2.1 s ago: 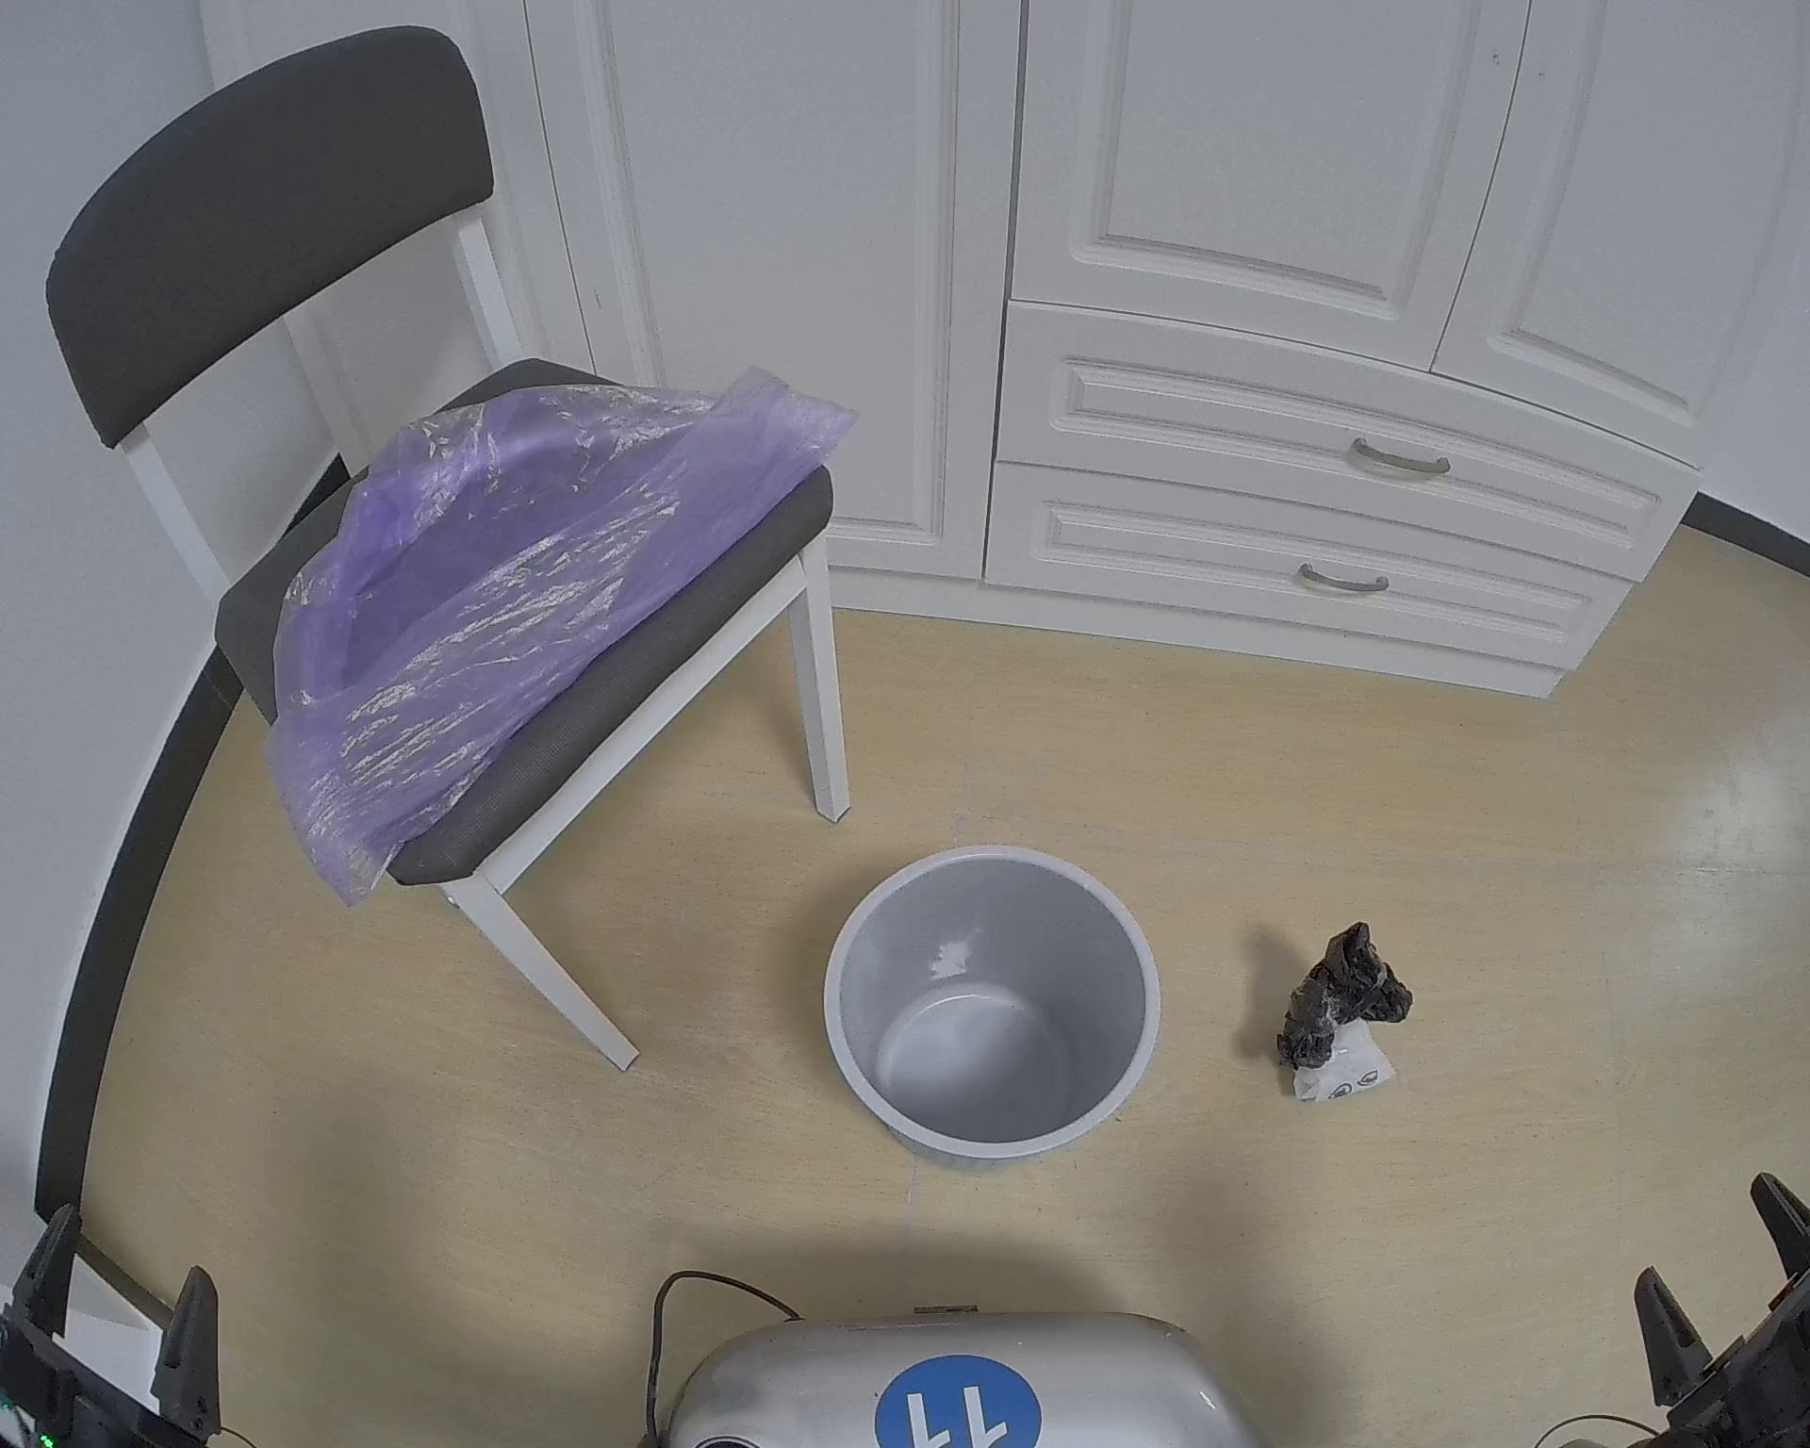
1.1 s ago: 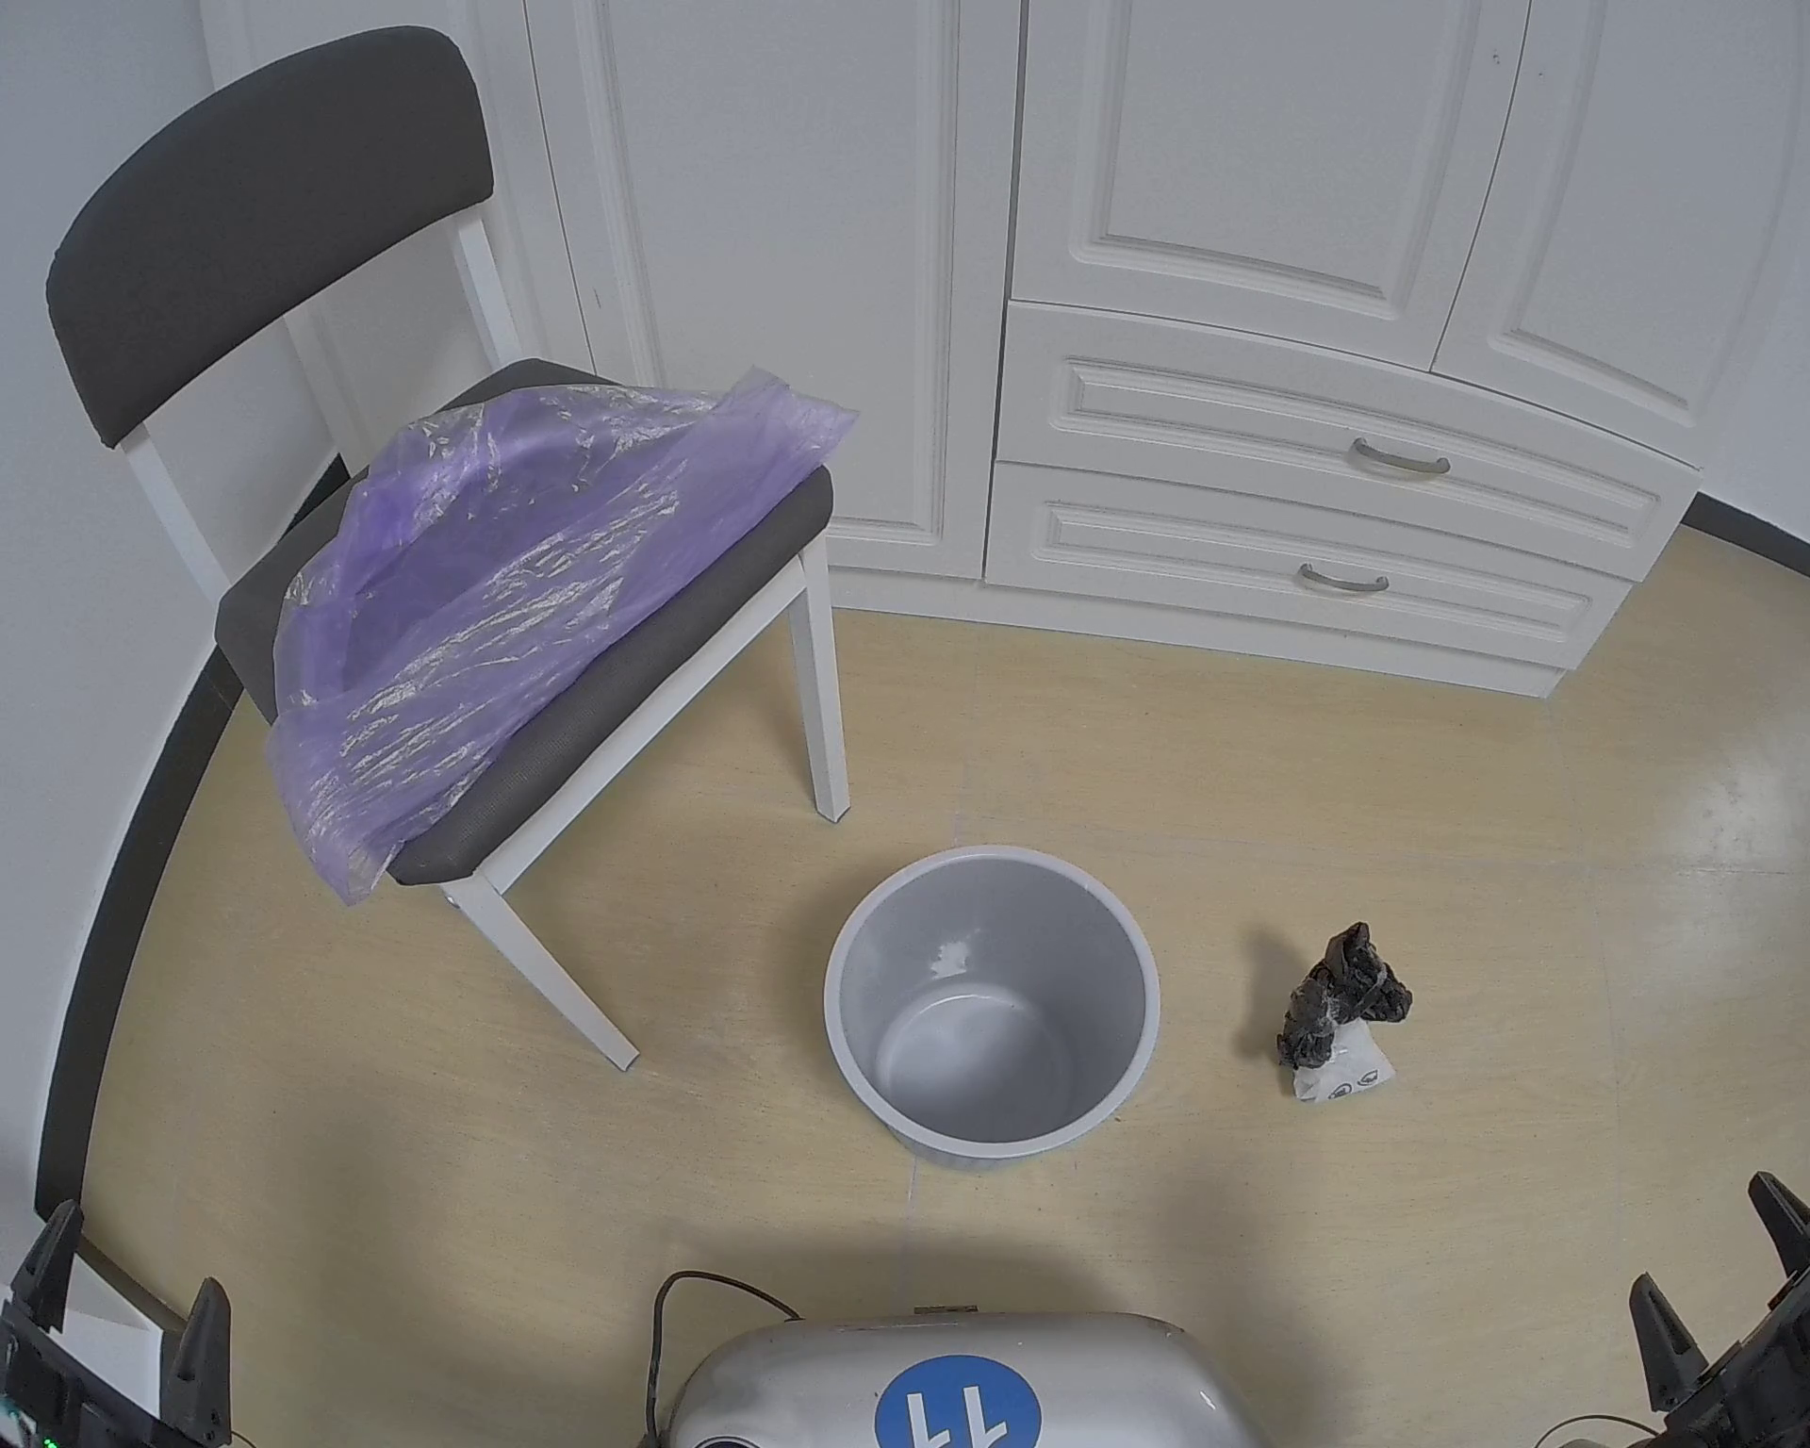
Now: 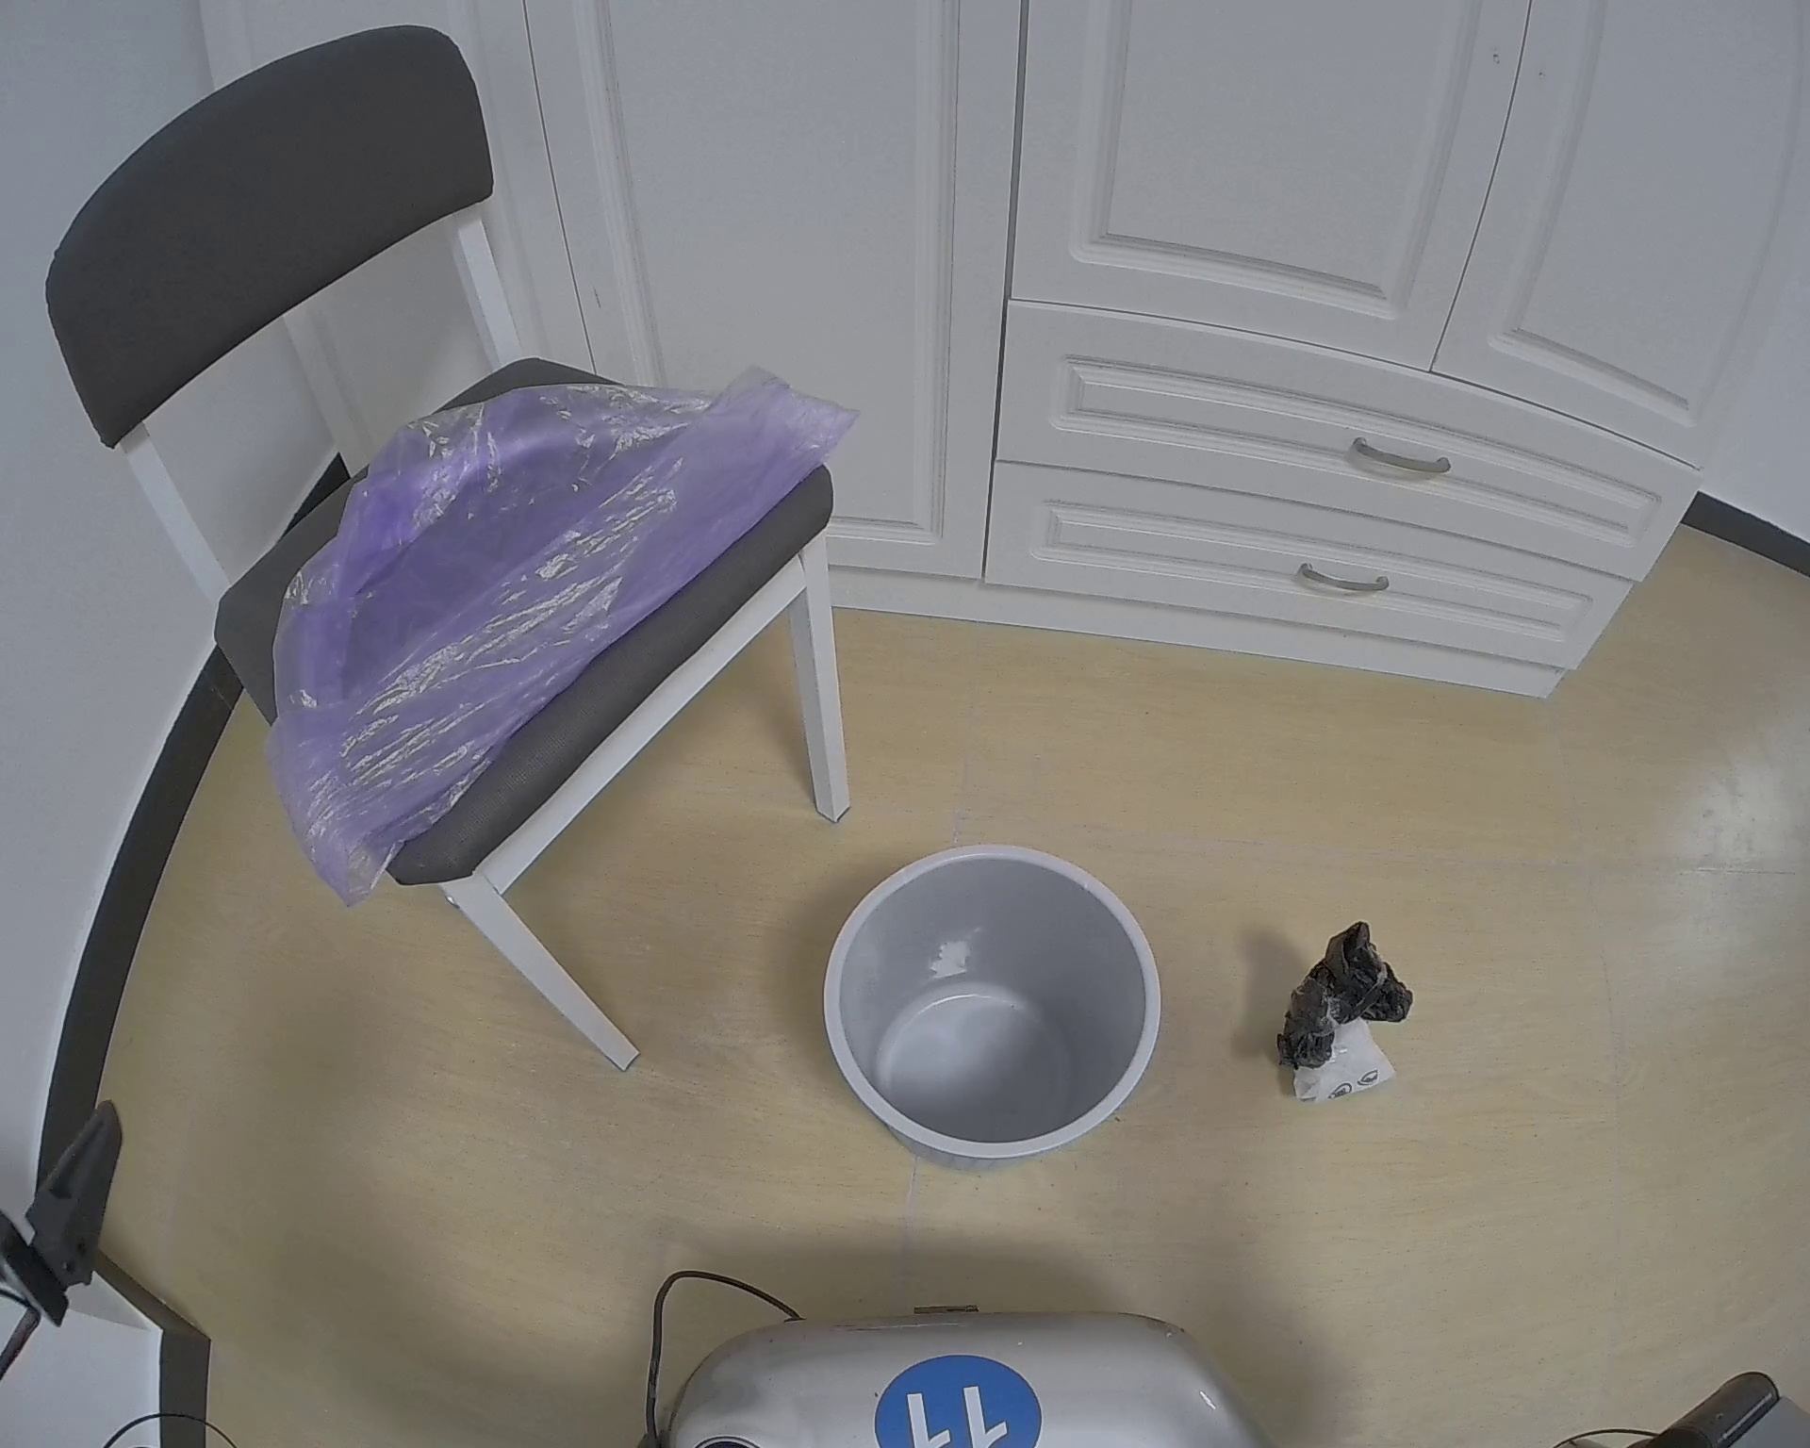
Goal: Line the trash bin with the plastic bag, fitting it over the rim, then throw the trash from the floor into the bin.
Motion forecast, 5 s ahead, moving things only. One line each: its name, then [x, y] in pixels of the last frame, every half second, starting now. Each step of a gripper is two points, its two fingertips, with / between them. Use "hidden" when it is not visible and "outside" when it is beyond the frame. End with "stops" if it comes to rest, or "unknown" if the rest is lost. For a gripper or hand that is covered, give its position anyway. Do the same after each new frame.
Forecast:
robot's left gripper: outside/[106, 1104] [88, 898]/[231, 997] [202, 761]/[353, 852] [256, 738]/[394, 828] [228, 728]/[361, 812] [167, 690]/[295, 761] [144, 650]/[276, 717] [189, 660]/[245, 687] [218, 663]/[226, 667] [231, 667]/[239, 671] [289, 612]/[298, 616]
robot's right gripper: outside [1807, 781]/outside [1752, 824]/outside [1735, 841]/outside [1728, 844]/[1808, 802] [1714, 848]/[1795, 811] [1713, 848]/[1794, 811] [1714, 850]/[1795, 813] [1710, 867]/[1792, 825] [1702, 874]/[1788, 822] [1707, 829]/[1791, 777]

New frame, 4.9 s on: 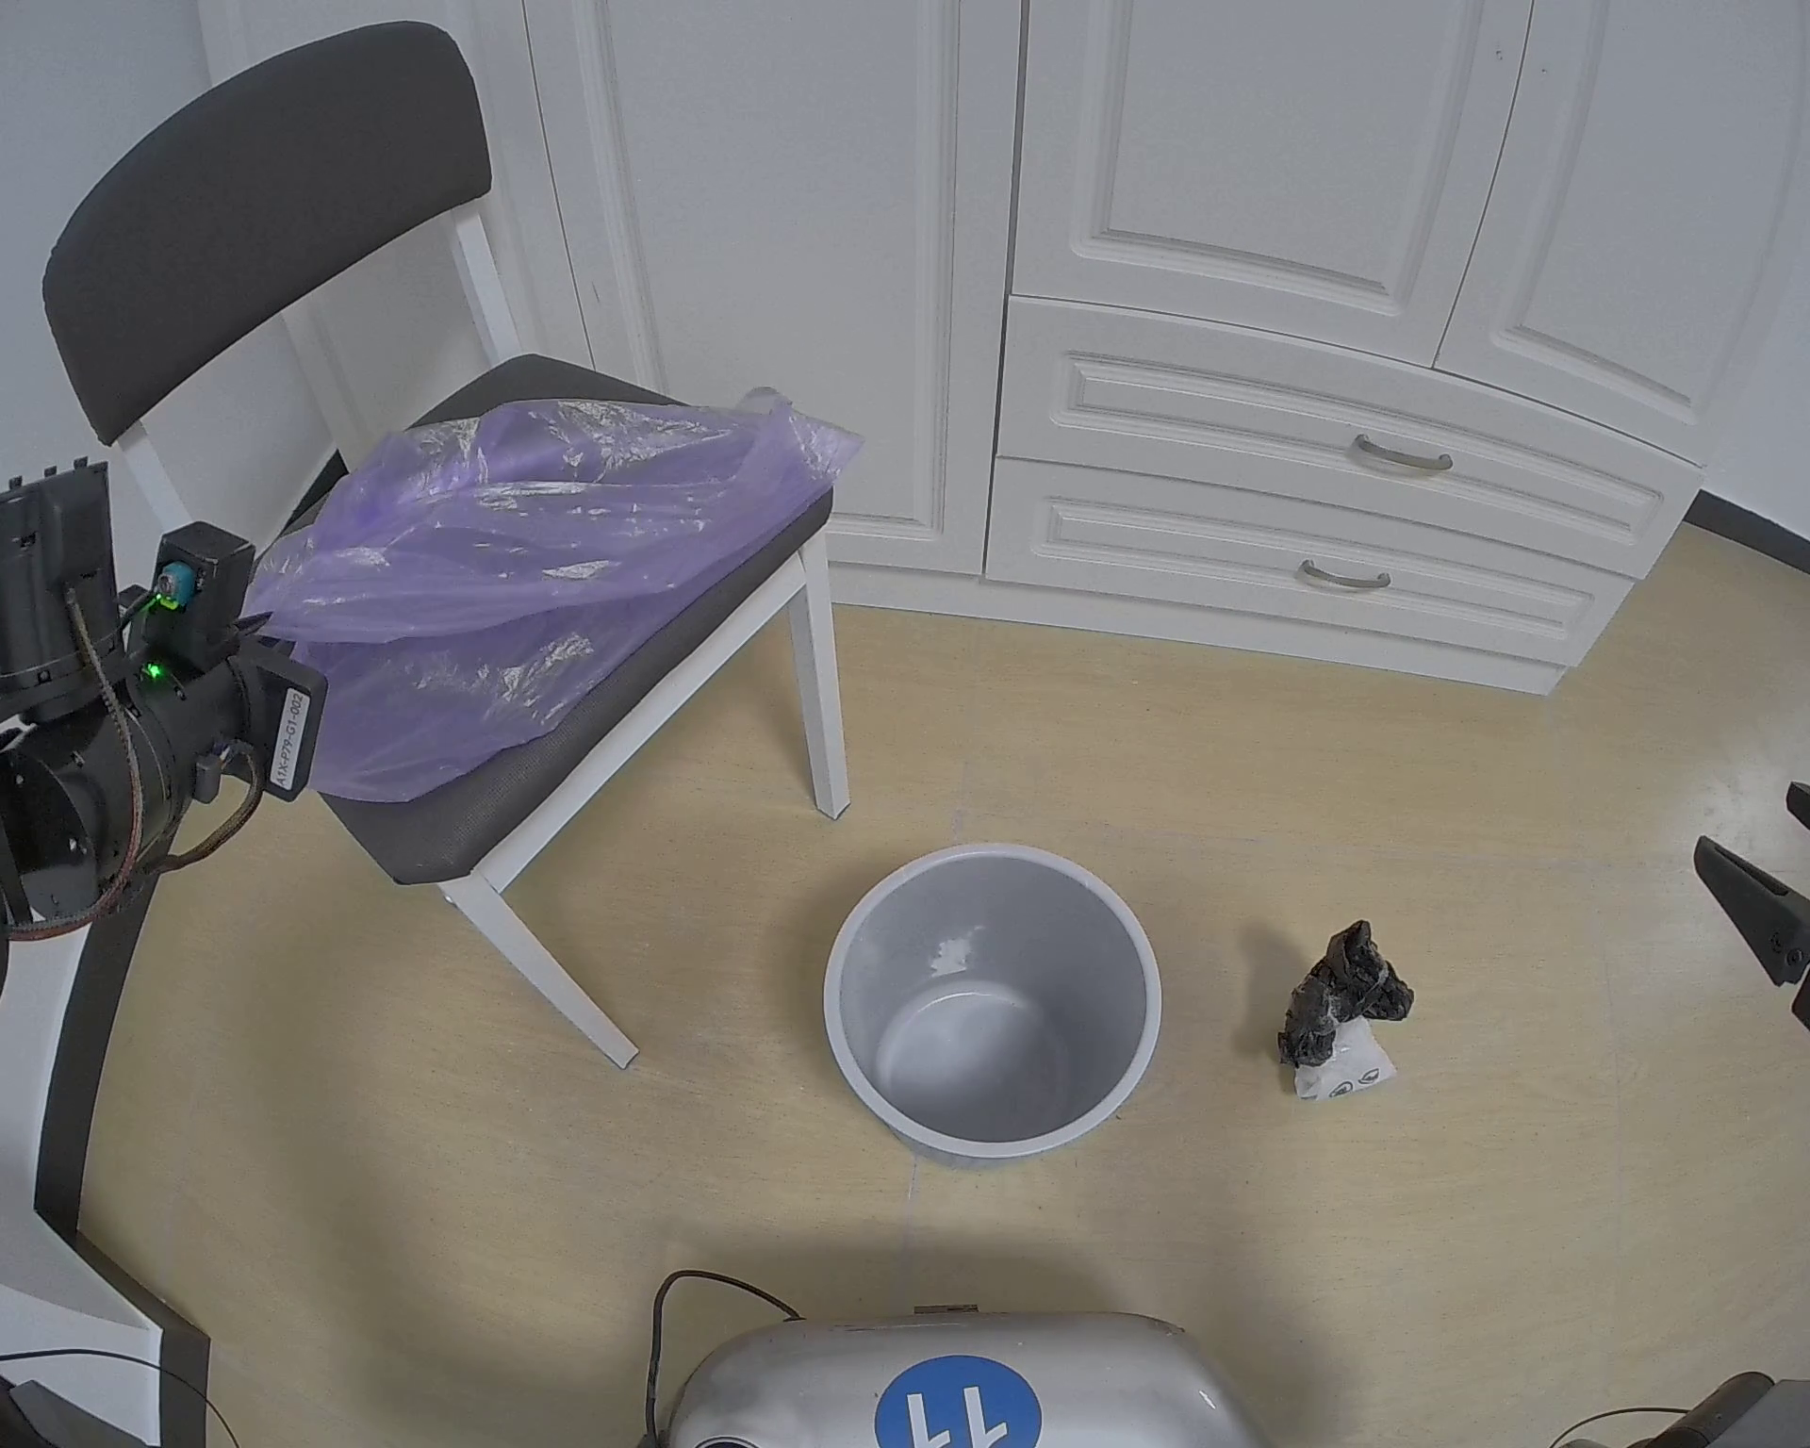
purple plastic bag: [520, 577] [574, 566] [628, 554] [694, 558] [769, 623] [769, 662] [779, 588] [840, 645] [882, 715] [851, 738] [823, 710]
robot's left gripper: [279, 626]/[288, 630] [353, 552]/[363, 556] [435, 518]/[447, 522] [523, 343]/[536, 349] [542, 275]/[555, 279] [573, 229]/[586, 230] [666, 53]/[681, 48] [704, 230]/[718, 226] [683, 342]/[696, 339] [639, 349]/[650, 346] [612, 303]/[623, 300]
robot's right gripper: [1706, 847]/[1792, 795] [1711, 726]/[1766, 702] [1661, 724]/[1718, 697] [1478, 828]/[1569, 772] [1248, 1004]/[1377, 914] [1113, 1071]/[1258, 989] [1060, 1089]/[1212, 1020] [1053, 1044]/[1215, 933] [1011, 1106]/[1180, 1023] [978, 1063]/[1146, 1007] [1012, 995]/[1179, 954]

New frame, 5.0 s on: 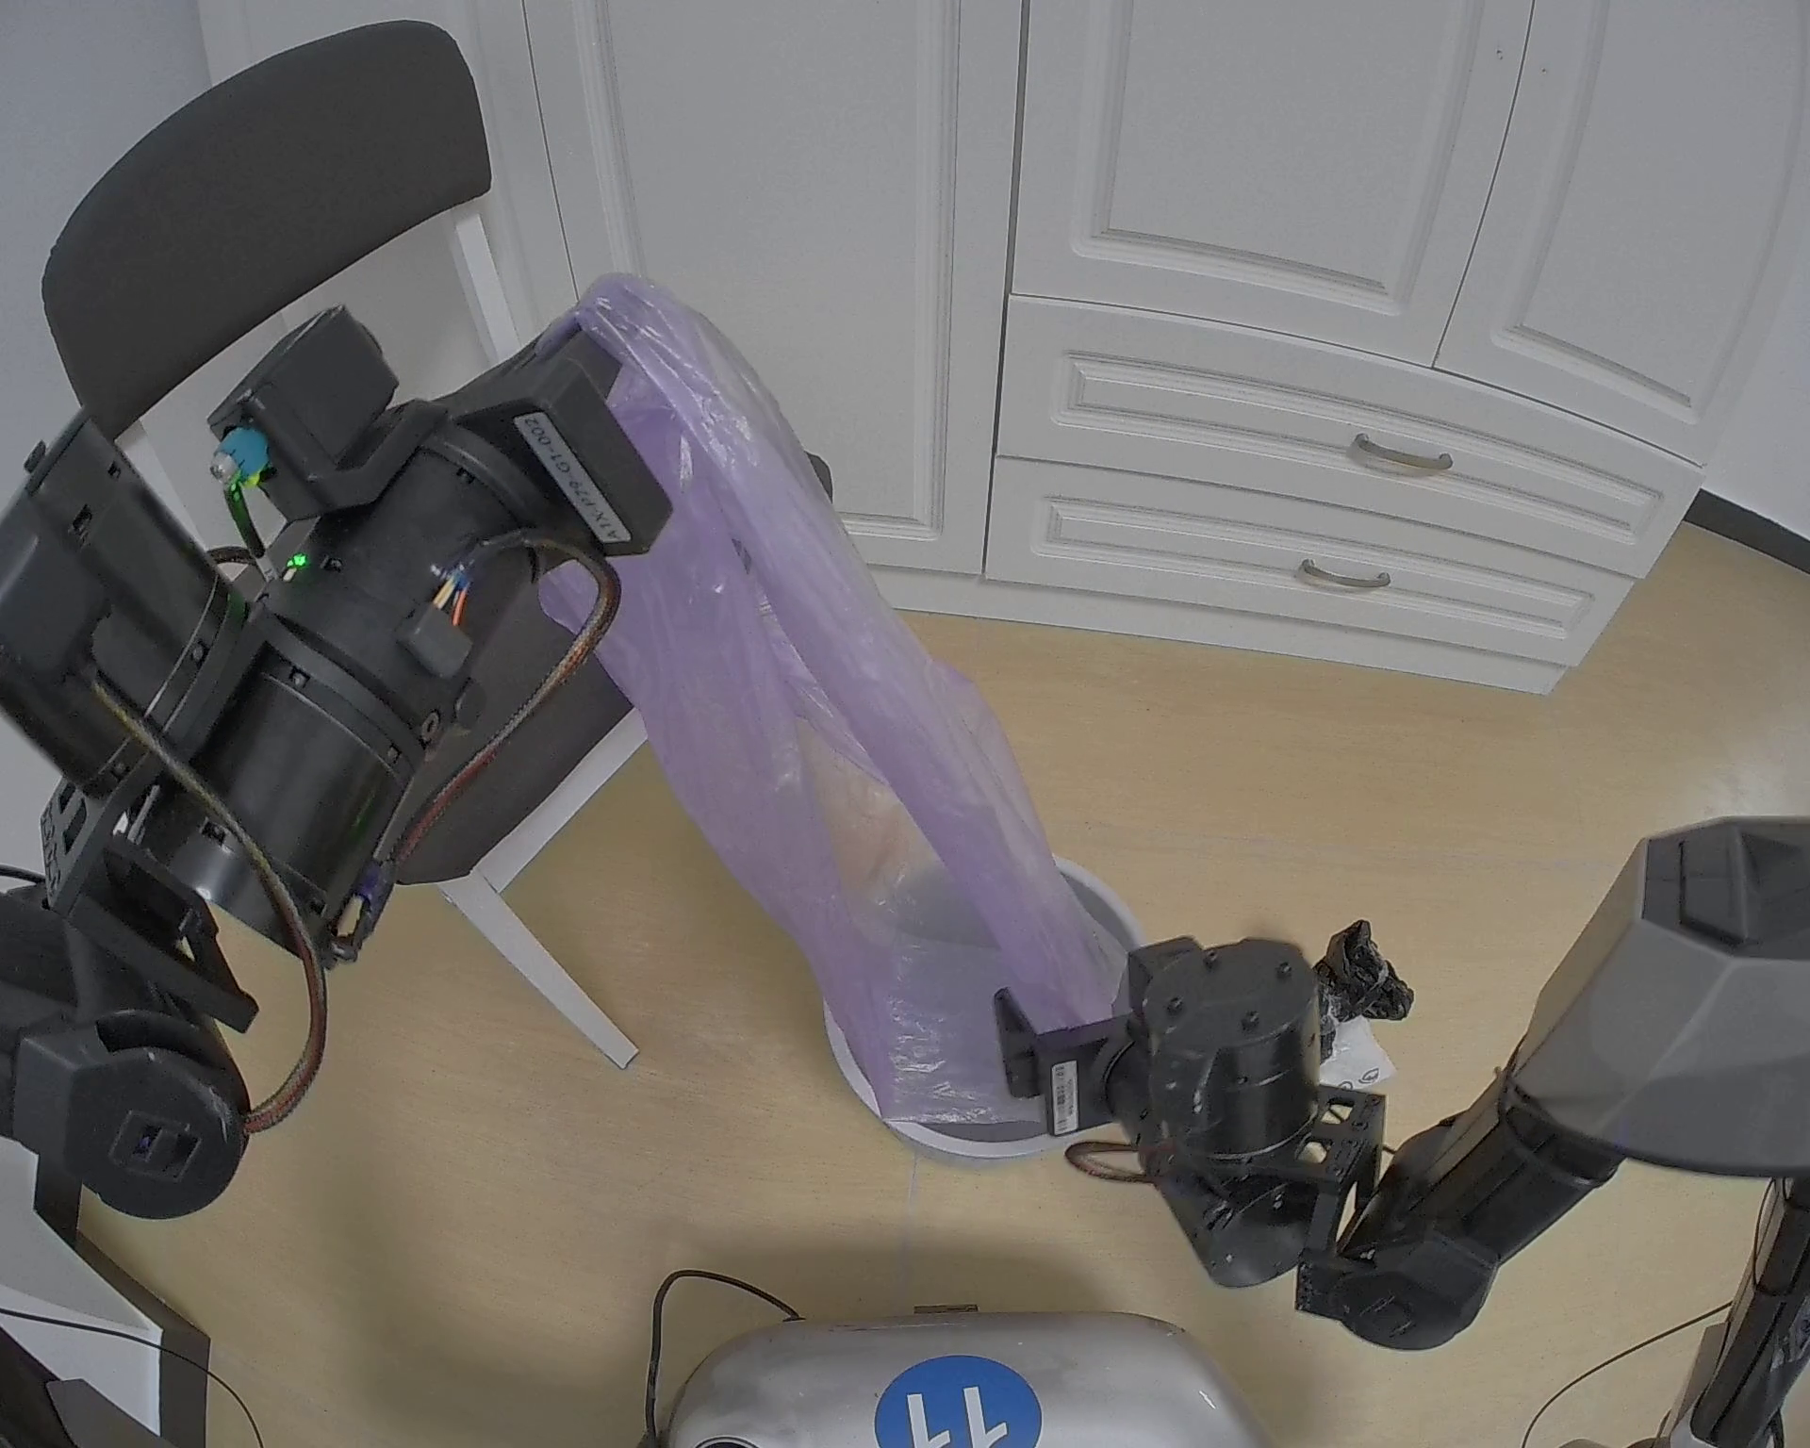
purple plastic bag: [823, 710] [835, 601] [830, 569] [808, 587] [777, 597] [744, 599] [707, 598] [682, 594] [673, 594] [662, 600] [653, 602]
robot's left gripper: [612, 303]/[623, 300] [576, 270]/[588, 266] [577, 262]/[588, 257] [557, 236]/[569, 231] [540, 221]/[551, 215] [530, 211]/[541, 205] [519, 204]/[531, 198] stops
robot's right gripper: [1012, 995]/[1179, 954] [1207, 816]/[1226, 817] [1164, 805]/[1170, 808] [1142, 782]/[1148, 784] [1052, 791]/[1170, 833] [1032, 847]/[1149, 878] [1000, 887]/[1114, 913] [917, 936]/[1035, 954] [911, 906]/[1026, 928] [897, 909]/[1011, 929] [886, 916]/[1000, 933]

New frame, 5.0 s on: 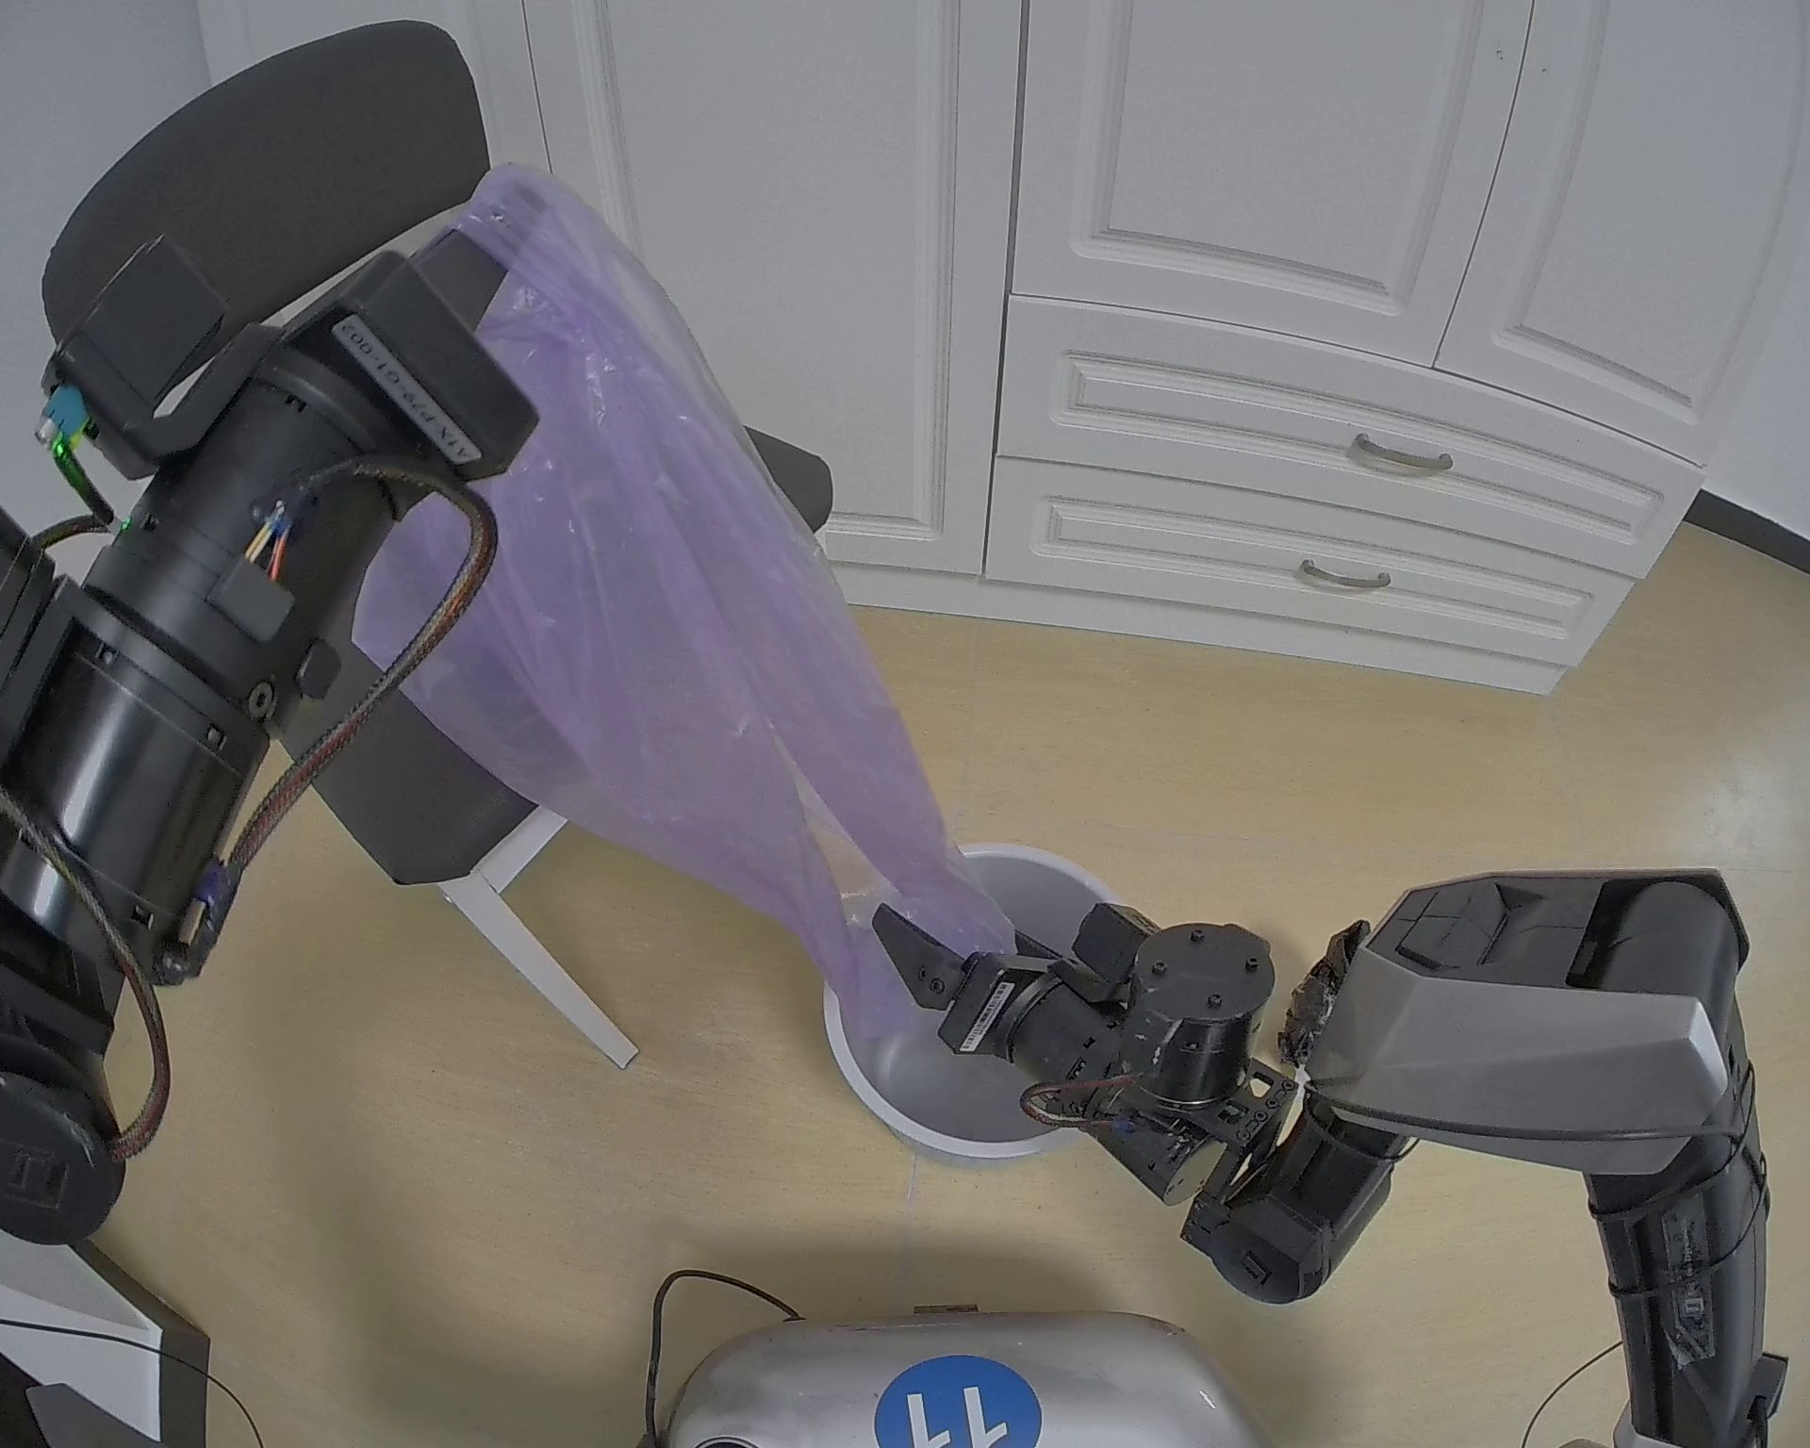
purple plastic bag: [653, 602] [725, 673] [797, 744] [903, 820] [1017, 897] [1105, 963] [1088, 981] [1075, 978] [1075, 964] [1092, 993] [1131, 1063]
robot's left gripper: [513, 202]/[524, 195] [519, 219]/[531, 213] [575, 349]/[587, 346] [589, 549]/[600, 548] [598, 784]/[608, 785] [604, 844]/[613, 845] [553, 899]/[561, 903] [516, 874]/[525, 877] [522, 843]/[531, 847] [574, 869]/[583, 874] [690, 943]/[700, 949]
robot's right gripper: [886, 916]/[1000, 933] [950, 939]/[956, 940] [1041, 913]/[1048, 912] [1282, 999]/[1289, 994] [1523, 978]/[1529, 972] [1569, 969]/[1575, 963] [1576, 968]/[1582, 962] [1581, 974]/[1587, 968] [1609, 974]/[1615, 967] [1627, 983]/[1633, 976] [1586, 1026]/[1592, 1018]

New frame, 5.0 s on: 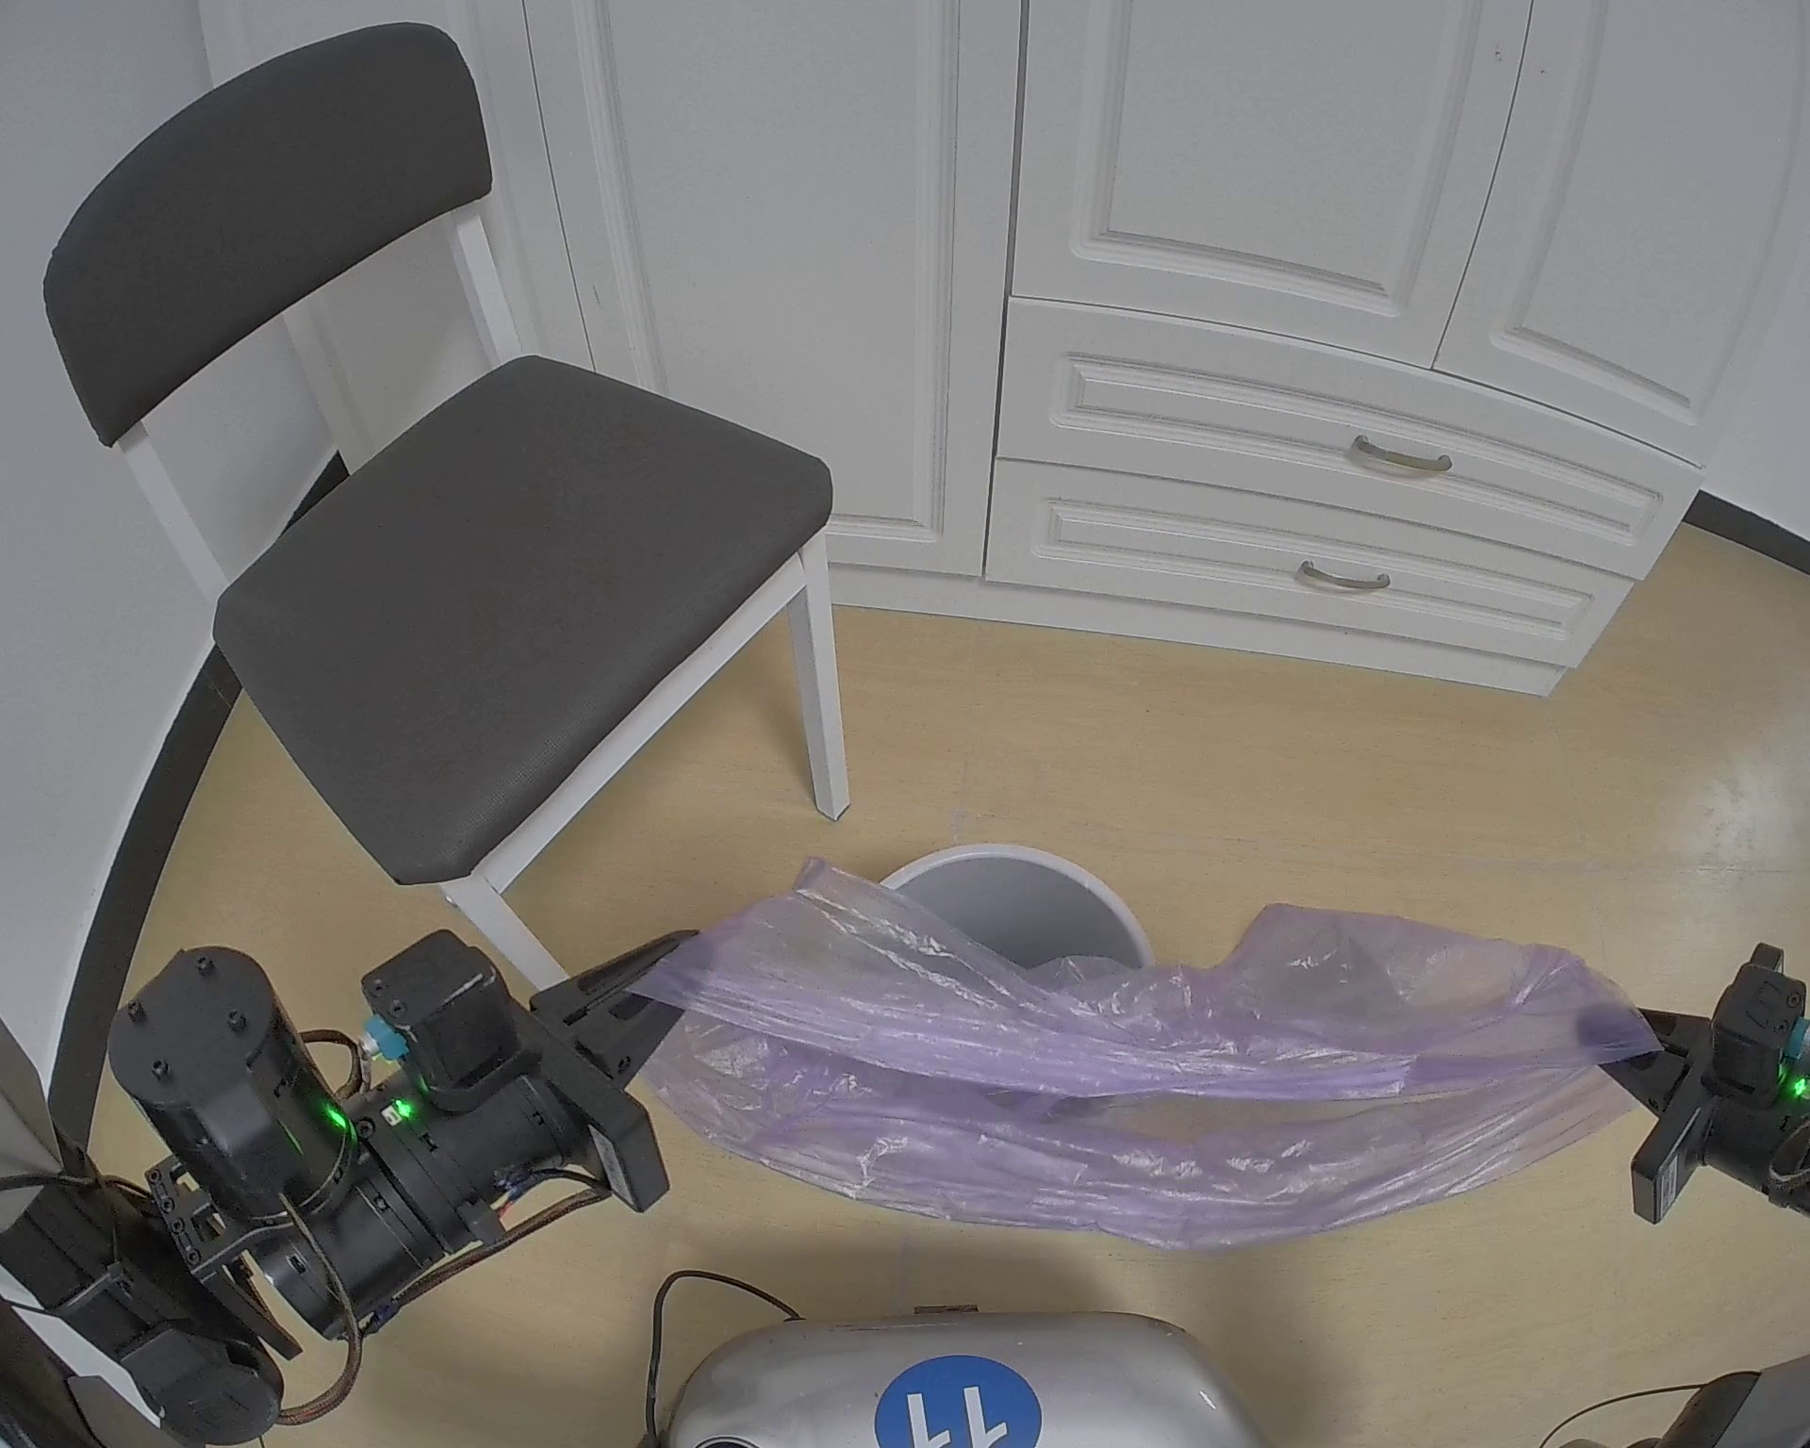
purple plastic bag: [1131, 1063] [1121, 1057] [1111, 1051] [1092, 1035] [1075, 1034] [1035, 1003] [1033, 1020] [1038, 1045] [1037, 1063] [1028, 1068] [1018, 1067]
robot's left gripper: [690, 943]/[700, 949] [773, 982]/[783, 988] [814, 893]/[824, 898] [865, 766]/[875, 768] [863, 873]/[873, 876] [852, 700]/[863, 700] [850, 738]/[860, 739] [861, 801]/[872, 802] [867, 835]/[877, 836] [878, 860]/[888, 861] [882, 877]/[891, 878]
robot's right gripper: [1586, 1026]/[1592, 1018] [1525, 1071]/[1530, 1062] [1441, 988]/[1447, 981] [1312, 965]/[1318, 960] [1295, 947]/[1302, 944] [1308, 960]/[1315, 957] [1306, 958]/[1313, 956] [1266, 959]/[1274, 958] [1243, 973]/[1251, 972] [1205, 985]/[1212, 984] [1165, 1012]/[1174, 1011]

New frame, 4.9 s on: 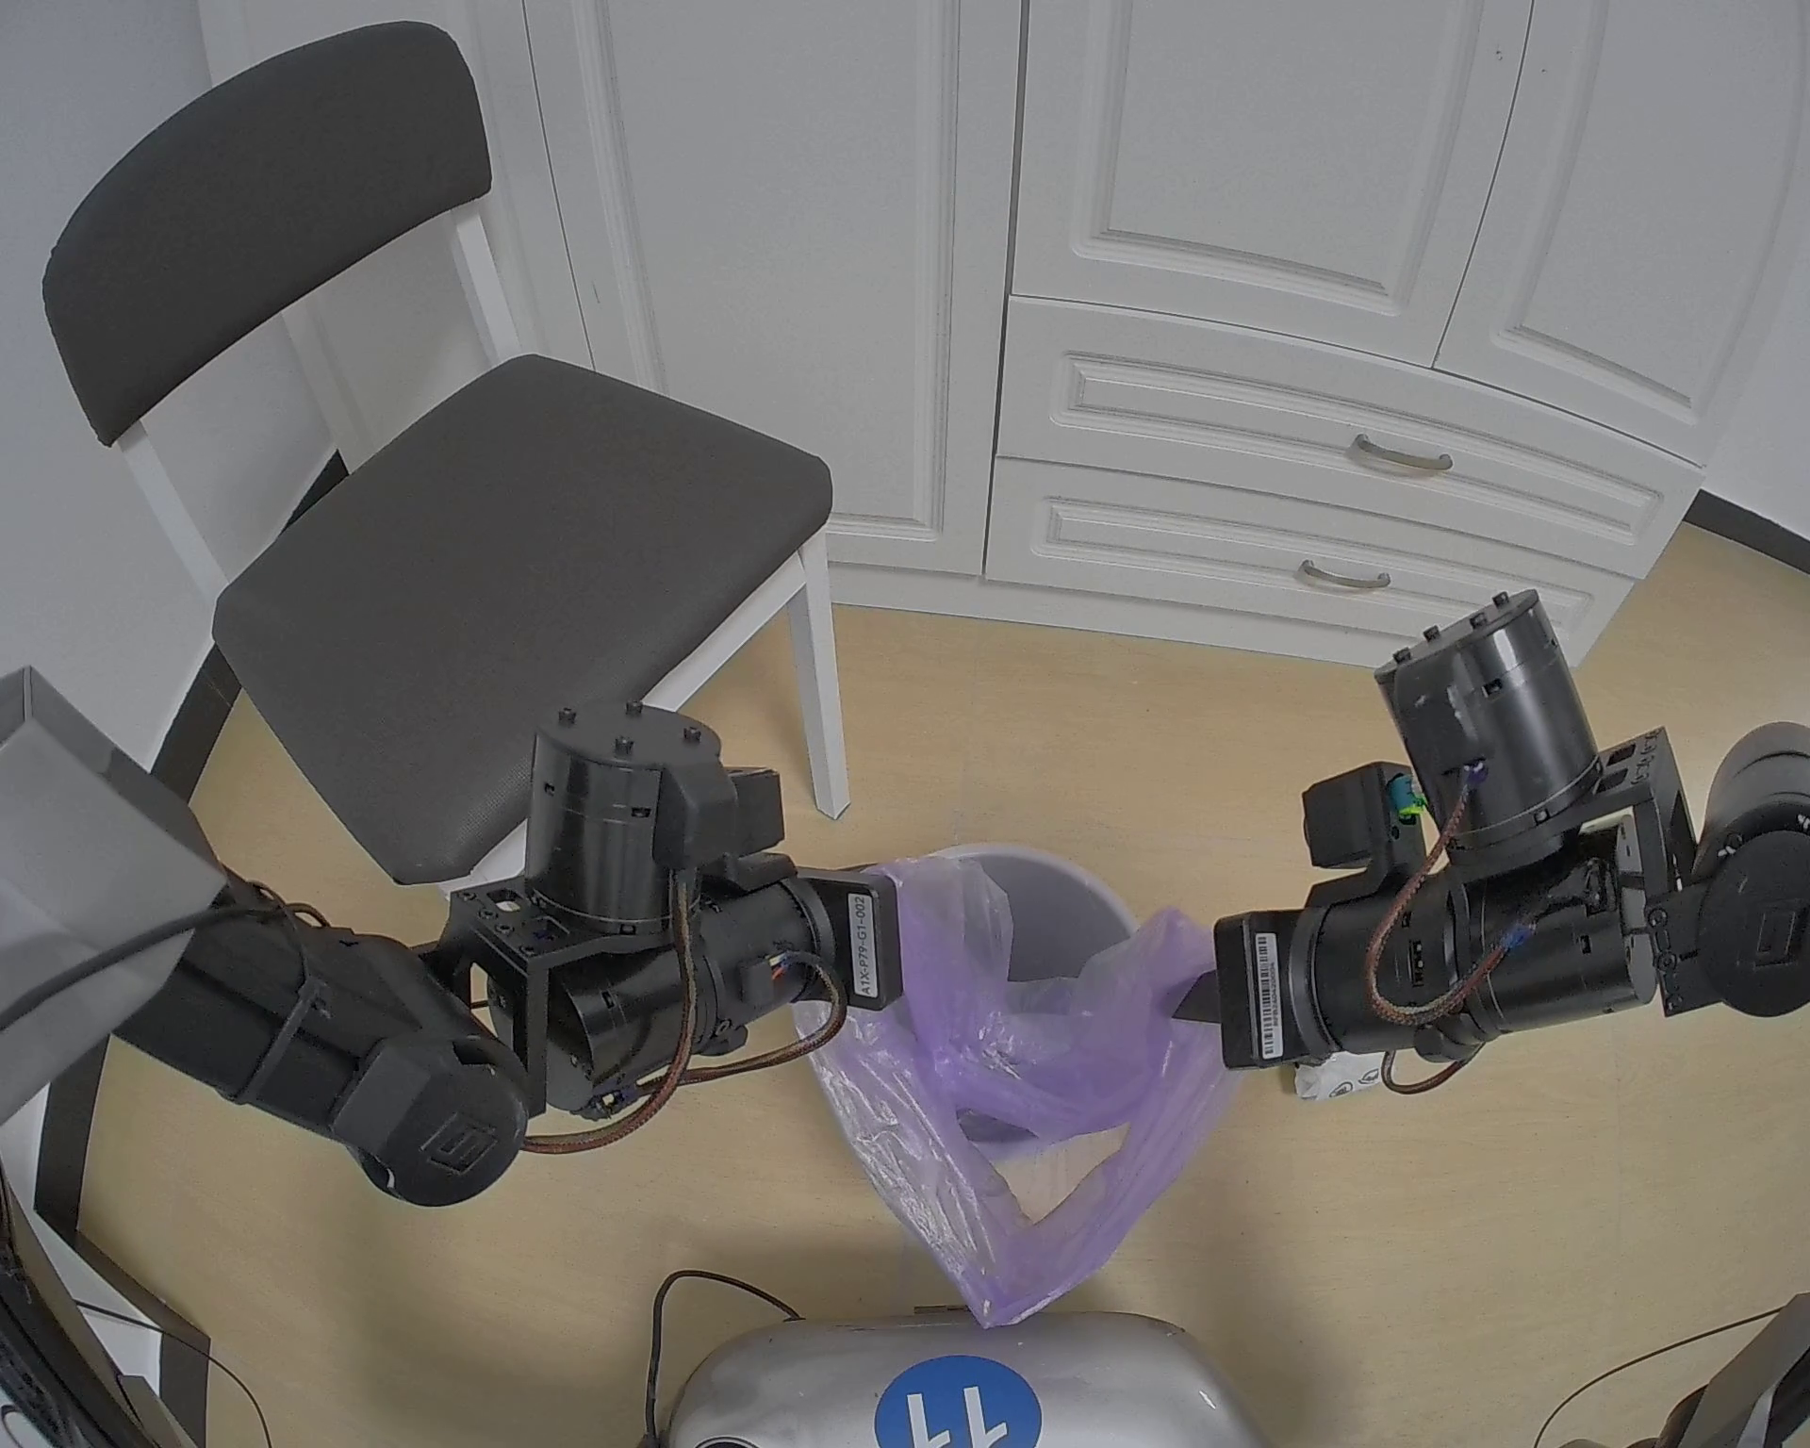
purple plastic bag: [1021, 1072] [1006, 1049] [991, 1025] [980, 1005] [987, 995] [967, 993] [994, 996] [1024, 1006] [1026, 1022] [1023, 1031] [1029, 1041]
robot's left gripper: [881, 875]/[890, 876] [869, 881]/[878, 882] [840, 861]/[848, 862] [845, 798]/[853, 798] [865, 838]/[873, 838] [894, 821]/[903, 821] [926, 818]/[935, 817] [969, 838]/[976, 837] [914, 867]/[921, 865] [875, 904]/[882, 903] [781, 940]/[788, 941]
robot's right gripper: [1169, 1006]/[1177, 1005] [1164, 1017]/[1172, 1016] [1143, 983]/[1151, 983] [1118, 901]/[1125, 902] [1101, 915]/[1108, 917] [1034, 918]/[1039, 921] [1125, 907]/[1130, 909] [1179, 895]/[1184, 897] [1178, 906]/[1183, 908] [1170, 950]/[1176, 950] [1264, 1012]/[1270, 1009]

